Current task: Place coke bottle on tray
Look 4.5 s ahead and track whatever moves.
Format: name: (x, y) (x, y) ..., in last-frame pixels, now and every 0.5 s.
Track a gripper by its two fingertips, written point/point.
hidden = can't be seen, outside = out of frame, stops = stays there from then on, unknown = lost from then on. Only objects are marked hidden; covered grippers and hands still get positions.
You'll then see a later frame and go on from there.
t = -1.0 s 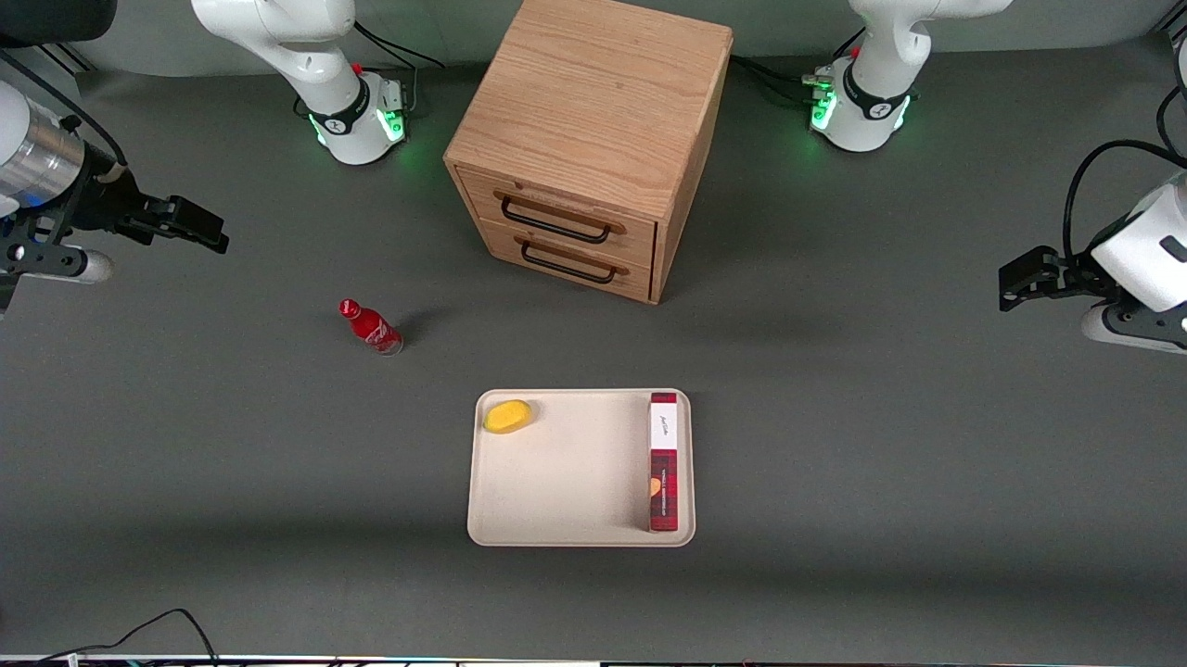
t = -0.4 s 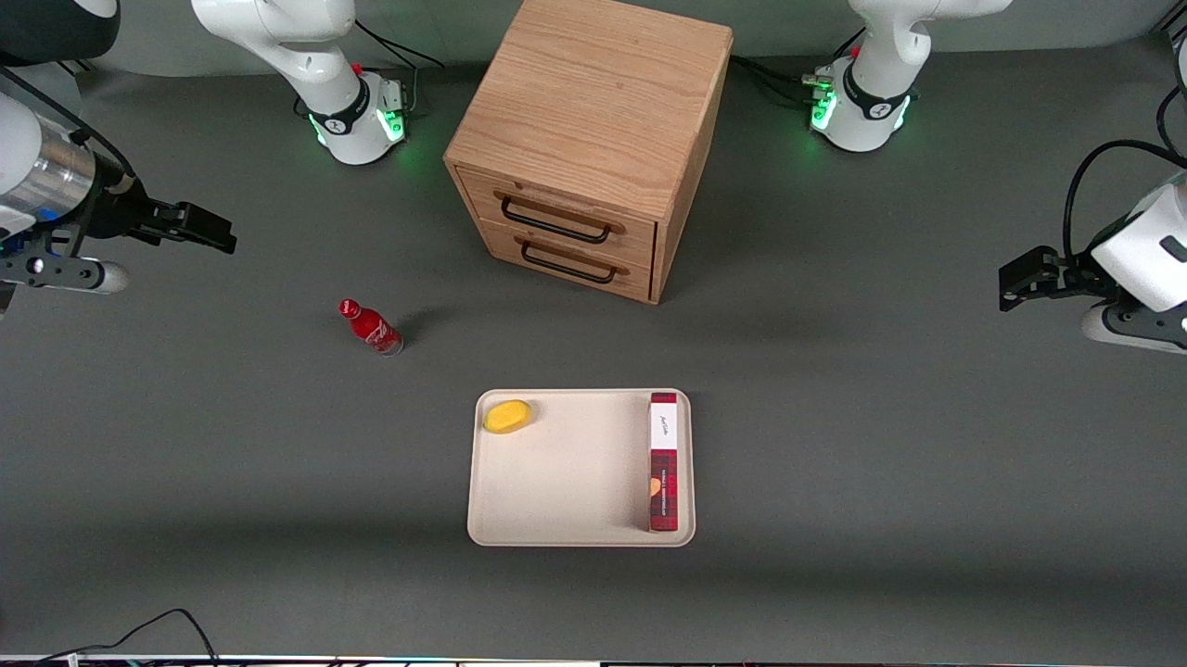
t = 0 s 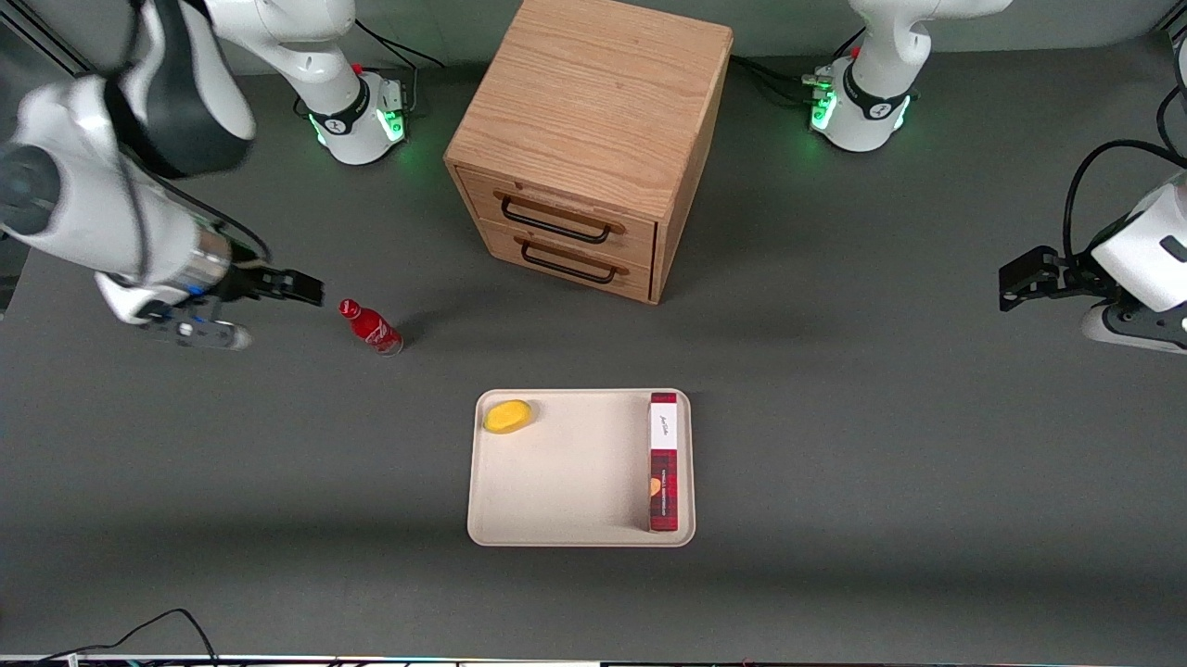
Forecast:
red coke bottle: (373, 328) (373, 328) (363, 324) (352, 319) (333, 313) (294, 318) (392, 401) (470, 470) (492, 485) (493, 485)
gripper: (259, 292)/(317, 298) (326, 320)/(375, 326) (339, 316)/(384, 324) (354, 318)/(375, 321) (306, 301)/(331, 302) (224, 281)/(254, 281) (355, 382)/(382, 389) (450, 460)/(471, 472) (470, 471)/(490, 484) (435, 443)/(484, 473)

